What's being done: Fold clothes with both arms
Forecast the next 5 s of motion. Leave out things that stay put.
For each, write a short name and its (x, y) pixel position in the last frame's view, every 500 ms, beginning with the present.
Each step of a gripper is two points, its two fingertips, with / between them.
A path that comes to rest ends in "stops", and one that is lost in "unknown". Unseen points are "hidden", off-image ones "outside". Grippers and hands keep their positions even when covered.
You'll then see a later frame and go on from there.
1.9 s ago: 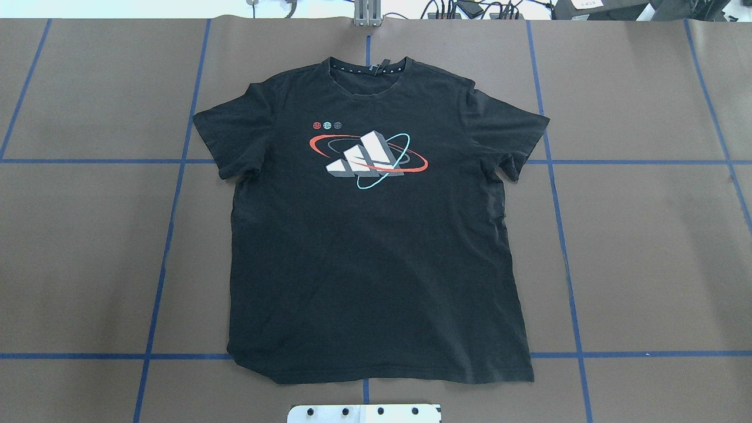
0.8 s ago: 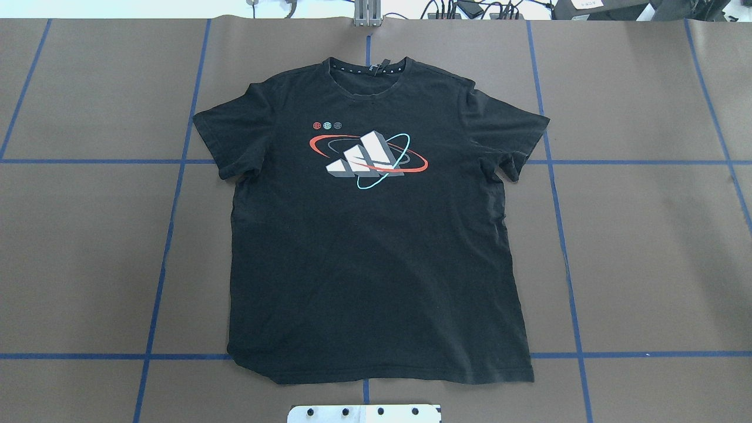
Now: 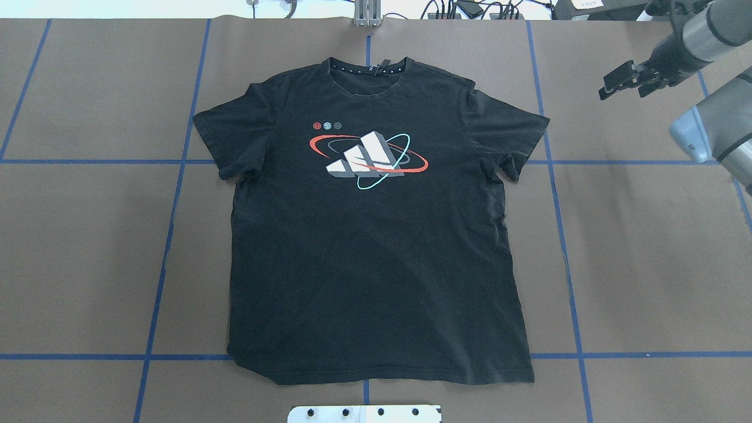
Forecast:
robot's left gripper: outside outside/(19, 54) outside/(28, 51) outside/(30, 50) outside/(31, 48) outside/(33, 44) (19, 46)/(56, 45) (83, 64)/(119, 65) (119, 70)/(154, 72) (181, 96)/(216, 96) (193, 109)/(224, 109)
robot's right gripper: (600, 95)/(637, 92) (534, 105)/(567, 97) (523, 111)/(552, 103) (529, 117)/(555, 110) (530, 120)/(550, 115) (535, 119)/(538, 118) (509, 103)/(509, 103) (448, 84)/(448, 84) (401, 96)/(404, 96) (385, 83)/(415, 84) (386, 63)/(426, 67)

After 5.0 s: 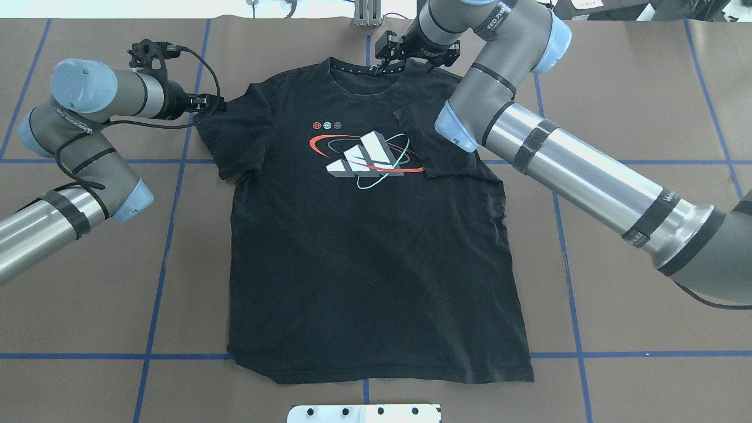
robot's left gripper: (193, 109)/(224, 109) (190, 111)/(219, 111) (189, 114)/(216, 114) (196, 115)/(212, 115) (198, 116)/(212, 116) (206, 116)/(207, 115) (225, 105)/(226, 105) (271, 103)/(271, 103) (302, 85)/(303, 84) (297, 85)/(310, 78) (235, 132)/(270, 116)
robot's right gripper: (386, 62)/(426, 67) (400, 63)/(440, 69) (405, 62)/(445, 67) (409, 59)/(449, 65) (412, 58)/(451, 64) (413, 58)/(452, 64) (427, 61)/(466, 68) (466, 88)/(504, 95) (481, 103)/(518, 111) (487, 111)/(523, 119) (483, 147)/(520, 161)

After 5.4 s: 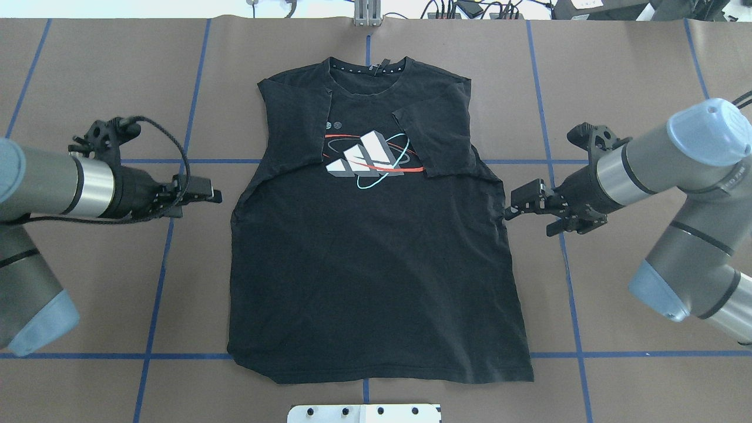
robot's left gripper: (186, 208)/(223, 195) (198, 300)/(237, 288) (216, 334)/(255, 321) (233, 349)/(271, 337) (229, 349)/(267, 337) (226, 350)/(262, 338) (230, 350)/(264, 339) (247, 344)/(260, 339) (254, 338)/(256, 337) stops
robot's right gripper: (506, 214)/(544, 228) (512, 271)/(552, 282) (506, 293)/(547, 301) (506, 295)/(547, 304) (505, 296)/(545, 304) (504, 296)/(544, 304) (504, 295)/(544, 304) (504, 293)/(545, 302) (504, 295)/(545, 304) (492, 323)/(533, 328) (498, 341)/(539, 344)

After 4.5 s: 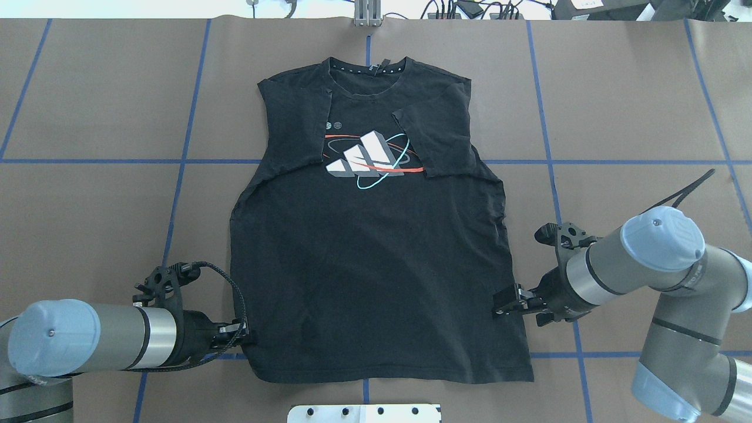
robot's right gripper: (493, 319)/(534, 324) (497, 340)/(539, 343) (499, 350)/(540, 353) (496, 362)/(537, 363) (498, 347)/(539, 349) (483, 341)/(526, 344) (482, 334)/(524, 338) (492, 333)/(535, 338) (494, 337)/(532, 341) (493, 340)/(529, 343) (502, 339)/(516, 340)

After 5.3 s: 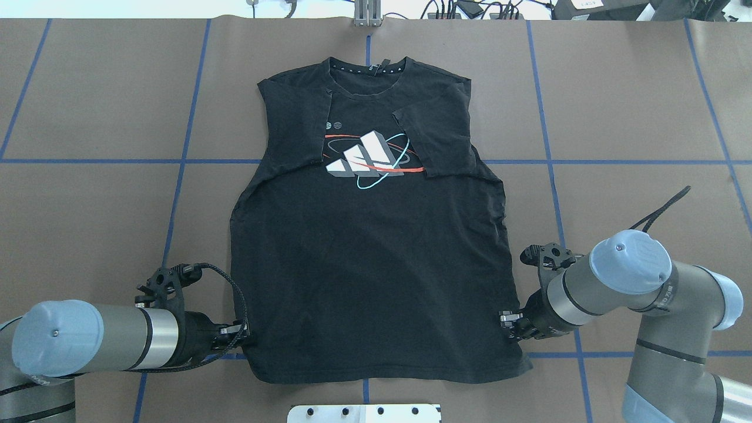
black printed t-shirt: (374, 230) (375, 240) (382, 252) (390, 264) (397, 275) (395, 258) (393, 204) (387, 190) (386, 182) stops
robot's left gripper: (255, 339)/(256, 338) (245, 344)/(247, 343) (242, 351)/(244, 350) (249, 360)/(251, 359) (249, 383)/(251, 382) (254, 368)/(255, 367) (263, 238)/(264, 238) (245, 167)/(246, 166) (257, 156)/(258, 155) (269, 147)/(270, 146) (264, 145)/(269, 142)
robot's right gripper: (508, 337)/(509, 337) (518, 344)/(519, 344) (548, 358)/(549, 358) (562, 367)/(563, 367) (574, 382)/(575, 382) (561, 318)/(562, 318) (539, 209)/(539, 209) (534, 145)/(535, 145) (526, 127)/(527, 127) (510, 123)/(510, 123) (507, 122)/(513, 126)

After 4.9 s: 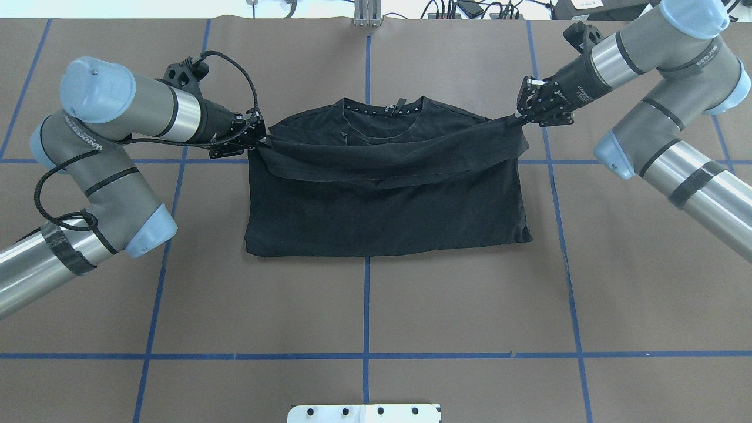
black printed t-shirt: (385, 182) (385, 182) (385, 182) (385, 182) (385, 182) (385, 184) (384, 190) (385, 223) (379, 265) stops
robot's left gripper: (268, 145)/(269, 144) (246, 149)/(270, 133) (226, 154)/(260, 133) (220, 157)/(254, 135) (220, 157)/(254, 135) (220, 157)/(254, 134) (216, 158)/(250, 136) (215, 160)/(249, 137) (223, 171)/(257, 150) (225, 192)/(259, 173) (227, 202)/(260, 186)
robot's right gripper: (509, 123)/(510, 124) (504, 110)/(529, 128) (511, 142)/(542, 163) (506, 207)/(538, 223) (500, 223)/(532, 238) (502, 233)/(521, 242) (506, 269)/(507, 270) (427, 370)/(430, 371) (389, 322)/(420, 341) (402, 229)/(438, 257) (404, 213)/(439, 242)

